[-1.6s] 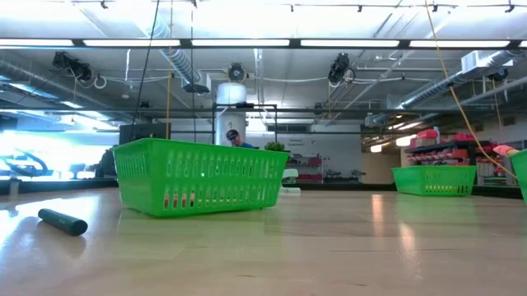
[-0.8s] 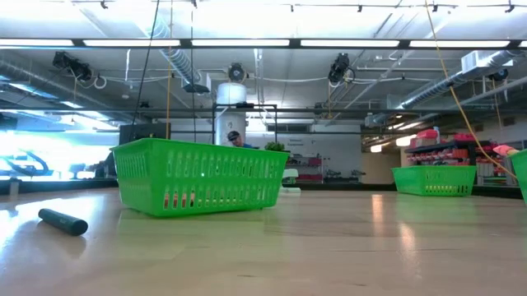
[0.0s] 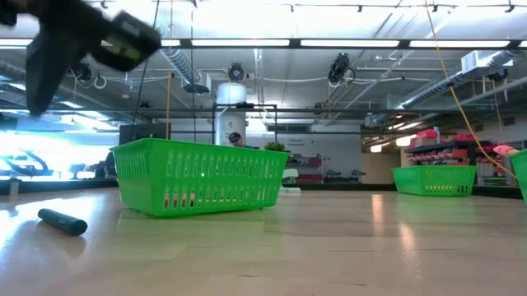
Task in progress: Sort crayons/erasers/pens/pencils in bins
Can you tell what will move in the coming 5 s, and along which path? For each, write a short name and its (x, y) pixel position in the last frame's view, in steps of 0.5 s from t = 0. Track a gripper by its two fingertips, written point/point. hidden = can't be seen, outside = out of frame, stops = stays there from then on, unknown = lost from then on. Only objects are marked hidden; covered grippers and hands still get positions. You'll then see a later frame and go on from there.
dark marker pen: (63, 222) (63, 222) (63, 222) (70, 193) (87, 120) (104, 47) hidden hidden hidden hidden hidden
robot's left gripper: (41, 106)/outside (51, 181)/(8, 181) (65, 198)/(25, 199) (53, 226)/(21, 230) (23, 188)/(15, 188) (65, 67)/(59, 65) (169, 50)/(168, 48) outside outside outside outside

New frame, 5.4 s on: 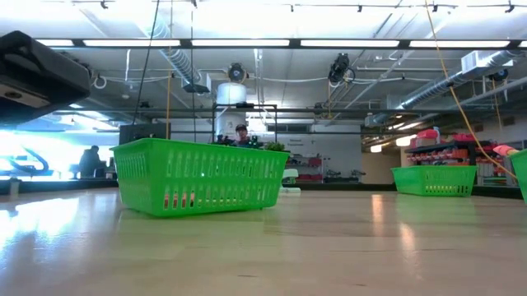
robot's left gripper: outside outside outside outside outside outside outside outside (142, 74)/(138, 71) (177, 114)/(175, 114) (172, 143)/(171, 143)

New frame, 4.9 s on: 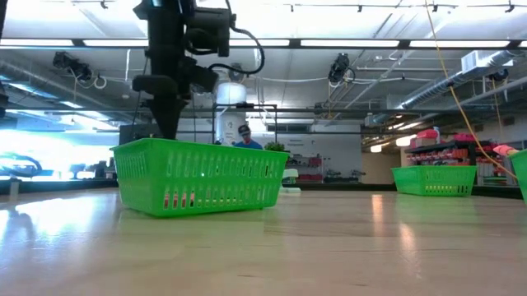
robot's left gripper: (169, 141)/(168, 142) (161, 154)/(160, 154) (159, 157)/(156, 157) (189, 113)/(187, 113) (198, 28)/(198, 27) outside (197, 43)/(197, 42) (162, 73)/(162, 72) (148, 96)/(148, 96) (145, 83)/(145, 82) (139, 99)/(139, 99)
robot's right gripper: outside outside/(425, 8) outside/(411, 10) (372, 15)/(390, 27) outside (402, 18)/(402, 18) (411, 79)/(411, 79) (401, 102)/(401, 102) (396, 105)/(396, 105) (397, 78)/(397, 78) (403, 106)/(403, 106)

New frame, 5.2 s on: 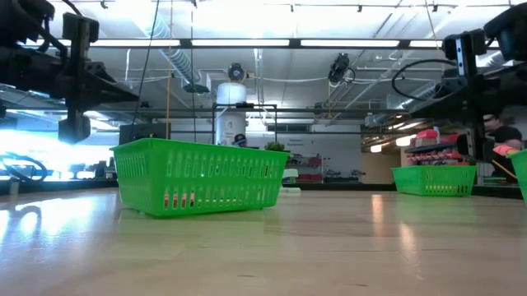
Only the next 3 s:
robot's right gripper: (410, 118)/(410, 118) (411, 119)/(411, 120) (419, 129)/(418, 130) stops

